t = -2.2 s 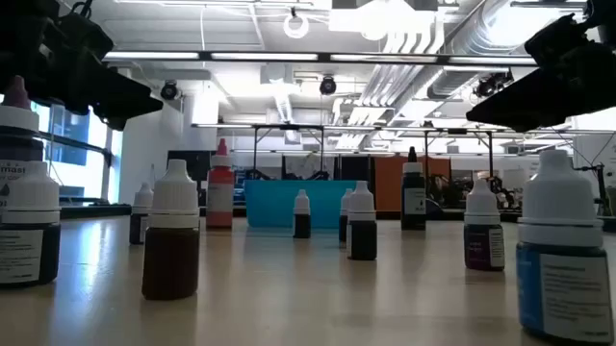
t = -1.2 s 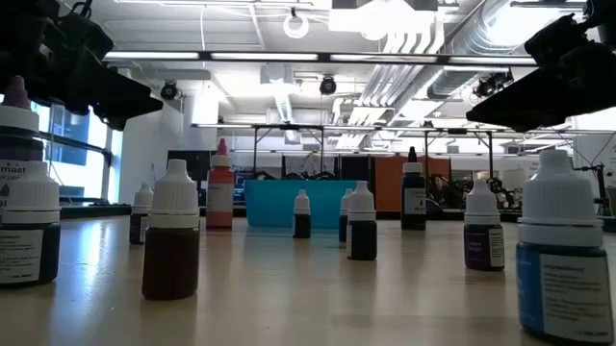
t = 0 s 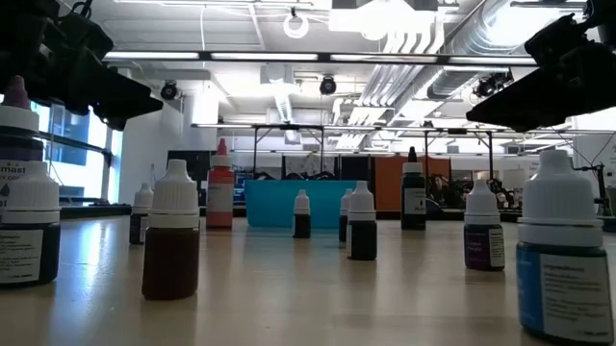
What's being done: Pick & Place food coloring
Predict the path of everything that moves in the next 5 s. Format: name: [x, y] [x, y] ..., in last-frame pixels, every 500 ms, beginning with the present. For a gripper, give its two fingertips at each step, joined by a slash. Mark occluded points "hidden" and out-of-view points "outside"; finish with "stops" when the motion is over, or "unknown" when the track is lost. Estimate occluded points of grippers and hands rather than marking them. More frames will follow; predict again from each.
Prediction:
robot's left gripper: [160, 108]/[148, 97] [160, 108]/[148, 97] [160, 108]/[148, 97] [159, 108]/[148, 97] [160, 108]/[148, 97] [161, 104]/[150, 92] [169, 74]/[163, 60] [168, 50]/[162, 32] stops
robot's right gripper: [474, 111]/[468, 115] [474, 111]/[468, 115] [474, 111]/[468, 115] [474, 111]/[468, 115] [471, 108]/[466, 112] [470, 114]/[465, 110] [473, 81]/[466, 84] [448, 69]/[446, 75] [413, 117]/[414, 122] [389, 159]/[391, 160] [393, 168]/[394, 169]

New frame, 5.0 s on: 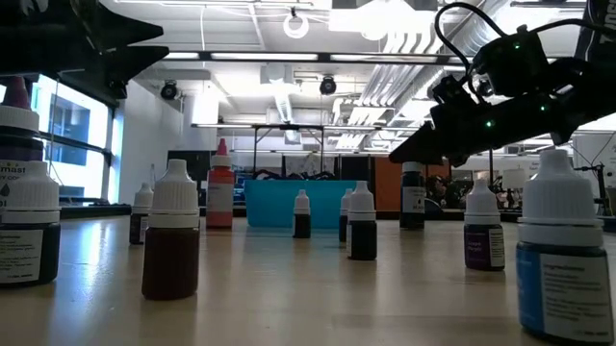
large dark green bottle: [412, 191] [386, 161] [355, 165] [340, 189] stops
large red bottle: [220, 187] [220, 187] [220, 187] [220, 187] [220, 187] [220, 187] [220, 187] [230, 177] [253, 151] [276, 125] [293, 150]
robot's left gripper: [167, 48]/[162, 30] [167, 48]/[162, 30] [167, 48]/[162, 30] [168, 51]/[163, 34] [168, 52]/[163, 33] [182, 90]/[181, 80] [215, 124]/[217, 115] [245, 150]/[251, 146] [245, 149]/[246, 148] [294, 91]/[295, 90] [310, 131]/[311, 131]
robot's right gripper: [393, 168]/[394, 169] [367, 120]/[368, 121] [311, 106]/[312, 106] [315, 164]/[318, 163] [299, 112]/[307, 115] [301, 66]/[303, 74] [366, 29]/[363, 39] [375, 48]/[372, 58] stops

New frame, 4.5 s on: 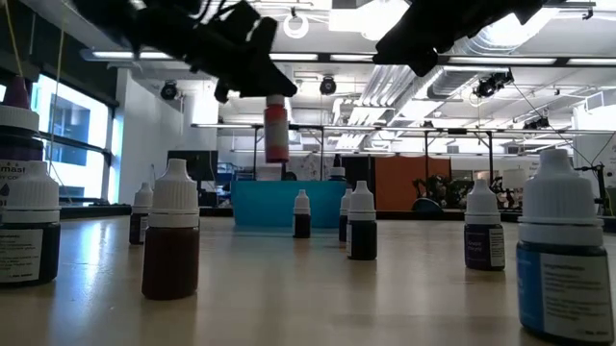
large red bottle: [276, 125] [293, 150] [309, 175] [318, 190] stops
large blue bottle: hidden hidden hidden hidden hidden hidden hidden hidden [614, 186] [610, 179] [579, 168]
robot's left gripper: [294, 91]/[295, 90] [310, 131]/[311, 131] [327, 157]/[332, 156] [338, 125]/[343, 124] [310, 64]/[312, 61] [292, 57]/[292, 57] stops
robot's right gripper: [376, 50]/[373, 59] [376, 51]/[373, 60] [377, 52]/[374, 62] [380, 53]/[376, 62] [445, 55]/[430, 68] outside/[592, 101] outside outside outside outside/[613, 119] [596, 106]/[586, 109]

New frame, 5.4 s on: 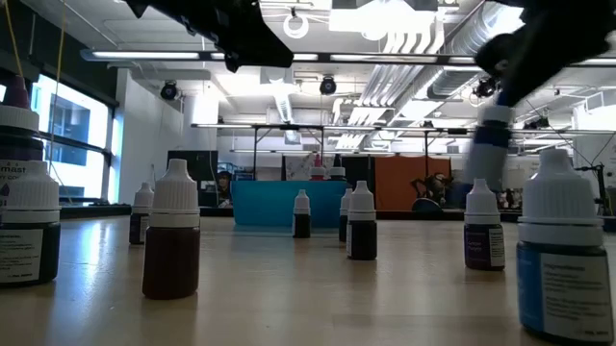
large blue bottle: [488, 154] [350, 115] [345, 144] [340, 172] [335, 190] [330, 191] stops
robot's left gripper: [291, 62]/[293, 57] [295, 48]/[297, 42] [293, 49]/[296, 44] [287, 60]/[289, 55] [285, 61]/[288, 57] [238, 48]/[235, 41] [151, 70]/[133, 56] [71, 89]/[49, 72] [43, 96]/[19, 79] [35, 113]/[11, 97] [30, 124]/[18, 116]
robot's right gripper: [495, 103]/[491, 105] [371, 92]/[371, 92] [354, 150]/[354, 150] [345, 167]/[345, 166] [350, 148]/[351, 146] [357, 116]/[357, 115] [356, 119]/[355, 120] [350, 118]/[349, 120] [343, 113]/[343, 115] stops

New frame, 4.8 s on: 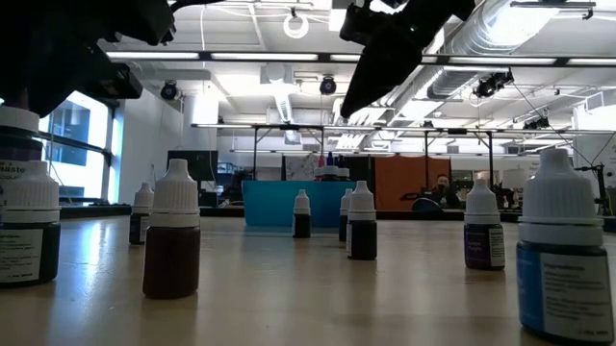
large purple bottle: [13, 177] [26, 174] [111, 179] [196, 185] [281, 190] [279, 191] stops
small purple-label bottle: [142, 215] [142, 215] [171, 221] [200, 227] [228, 234] stops
small dark white-capped bottle: [348, 216] [348, 216] [348, 216] [348, 216] [348, 216] [348, 216] [348, 216] [348, 216] [348, 216] [345, 211] [335, 130]
robot's left gripper: [32, 123]/[7, 108] [66, 117]/[63, 115] [209, 49]/[207, 47] [276, 135]/[275, 135] [291, 163]/[288, 165] [293, 134]/[290, 137] [268, 67]/[266, 61] [270, 102]/[269, 97] stops
robot's right gripper: [343, 113]/[343, 115] [343, 113]/[343, 115] [361, 120]/[360, 121] [411, 124]/[408, 126] [410, 121]/[407, 123] [409, 120]/[406, 123] [384, 144]/[377, 146] [378, 133]/[367, 137] [335, 195]/[327, 197] [331, 218]/[327, 218] [323, 143]/[326, 143]

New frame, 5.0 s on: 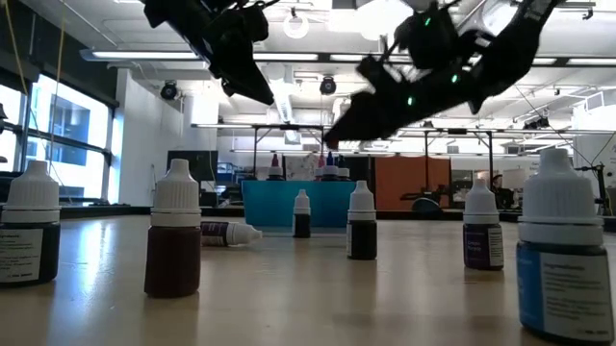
small dark white-capped bottle: [301, 215] [301, 215] [301, 215] [337, 220] [397, 227] [466, 233] [483, 233] [483, 233] [454, 217] hidden hidden
robot's left gripper: [273, 102]/[273, 97] [274, 101]/[274, 96] [273, 101]/[274, 95] [271, 123]/[271, 117] [275, 117]/[276, 112] stops
robot's right gripper: [323, 143]/[326, 143] [330, 181]/[333, 180] [328, 157]/[330, 157] [321, 127]/[318, 130] [271, 199]/[271, 201] [287, 188]/[286, 189] [445, 141]/[435, 144] [488, 218]/[476, 219] [483, 237]/[472, 235] [351, 123]/[350, 120] [322, 180]/[320, 176]

